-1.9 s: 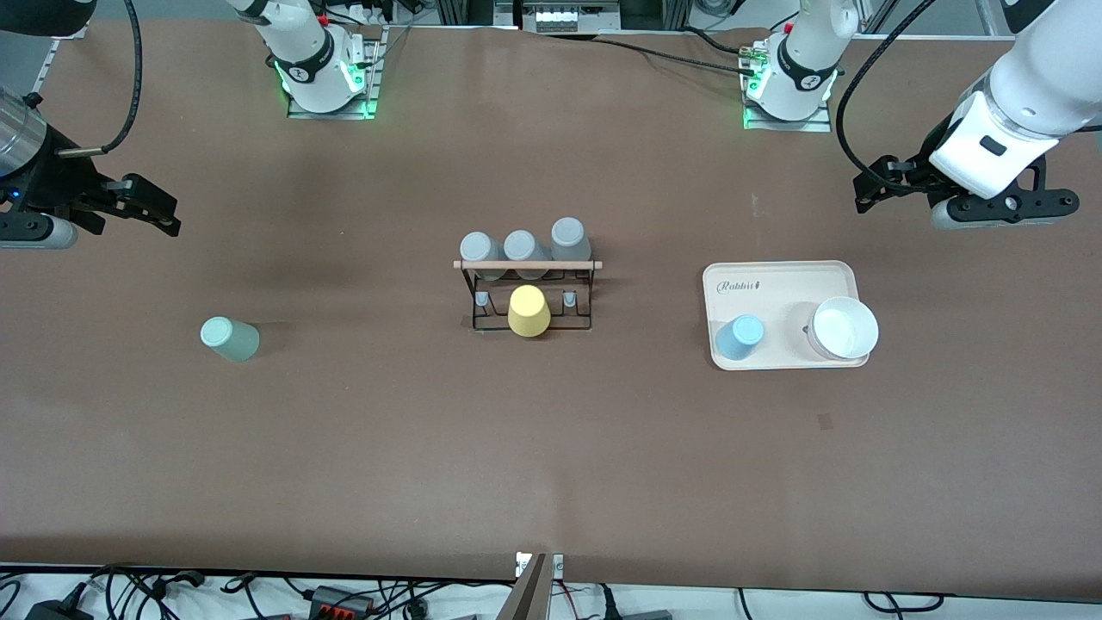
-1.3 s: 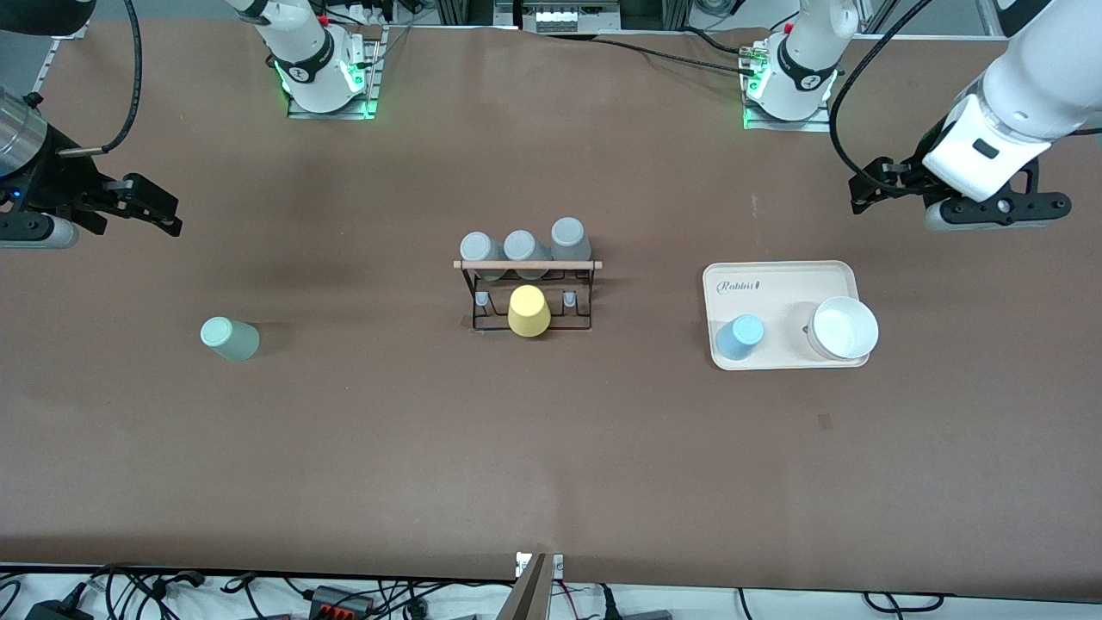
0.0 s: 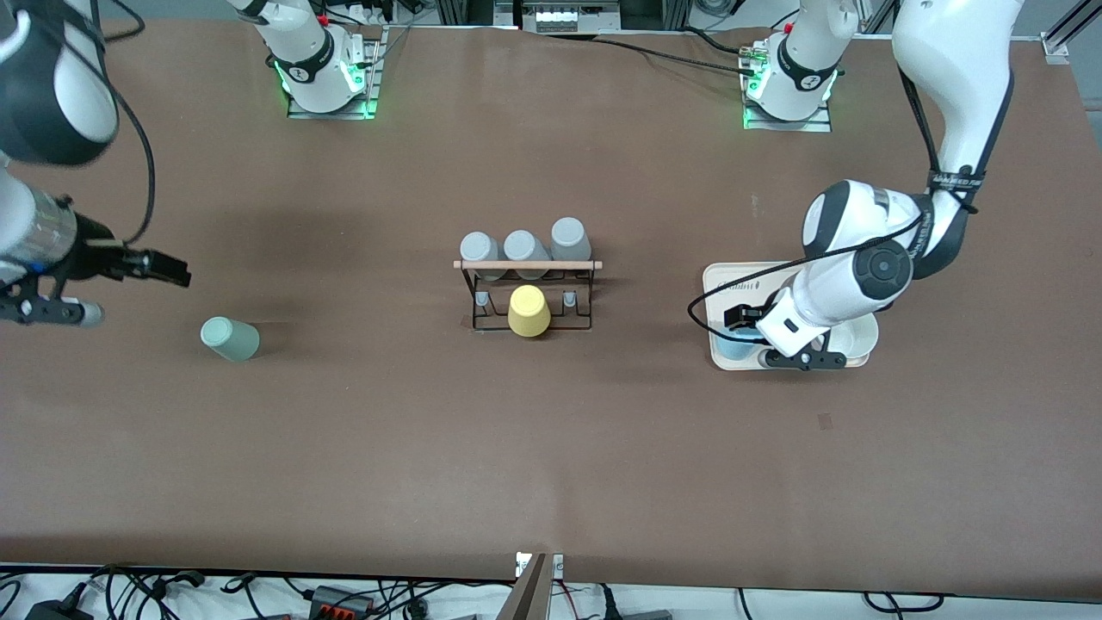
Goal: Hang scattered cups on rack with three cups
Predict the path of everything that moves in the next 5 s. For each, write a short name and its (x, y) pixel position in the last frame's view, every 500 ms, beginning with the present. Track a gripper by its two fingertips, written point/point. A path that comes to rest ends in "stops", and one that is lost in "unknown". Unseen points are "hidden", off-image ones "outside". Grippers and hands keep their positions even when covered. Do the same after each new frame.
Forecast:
pale green cup: (229, 338) (229, 338) (229, 338) (229, 338) (229, 338) (229, 338) (230, 337) (235, 337) (241, 336) (289, 332) (328, 323)
light blue cup: (740, 338) (740, 338) (740, 338) (740, 338) (737, 340) (704, 339) (604, 322) hidden hidden hidden hidden
robot's left gripper: (732, 327)/(779, 329) (731, 333)/(778, 336) (730, 339)/(774, 343) (733, 341)/(763, 344) (730, 344)/(761, 347) (690, 339)/(723, 341) (588, 318)/(622, 315) (573, 299)/(608, 296) (554, 291)/(590, 289) (558, 309)/(593, 307) (560, 322)/(593, 320)
robot's right gripper: (124, 276)/(184, 282) (151, 332)/(205, 335) (177, 342)/(226, 341) (191, 339)/(238, 337) (192, 338)/(239, 336) (202, 339)/(234, 338) (203, 340)/(234, 338) (192, 347)/(225, 345) (207, 337)/(243, 337) (255, 331)/(291, 334) (296, 319)/(332, 324)

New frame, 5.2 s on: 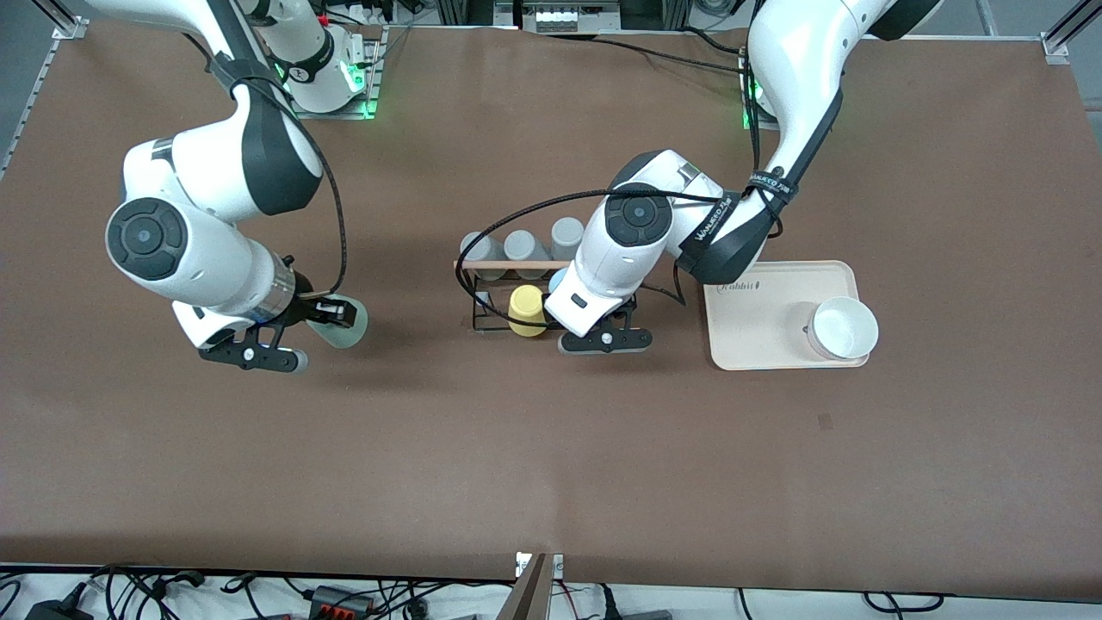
pale green cup: (339, 320) (381, 308) (420, 305) (458, 301) (481, 303) stops
robot's left gripper: (560, 324)/(593, 322) (560, 325)/(581, 324) (605, 340)/(613, 339) (777, 347)/(801, 345) (845, 299)/(874, 301) (845, 258)/(878, 261) (861, 248)/(924, 249) (871, 233)/(937, 234) (875, 231)/(943, 232) stops
robot's right gripper: (306, 316)/(343, 322) (352, 302)/(388, 306) (391, 286)/(428, 291) (431, 285)/(467, 289) (458, 292)/(493, 296) (459, 299)/(493, 303) (454, 303)/(499, 307) (372, 302)/(429, 313) (181, 310)/(242, 323) (118, 271)/(182, 282) (125, 236)/(189, 246)

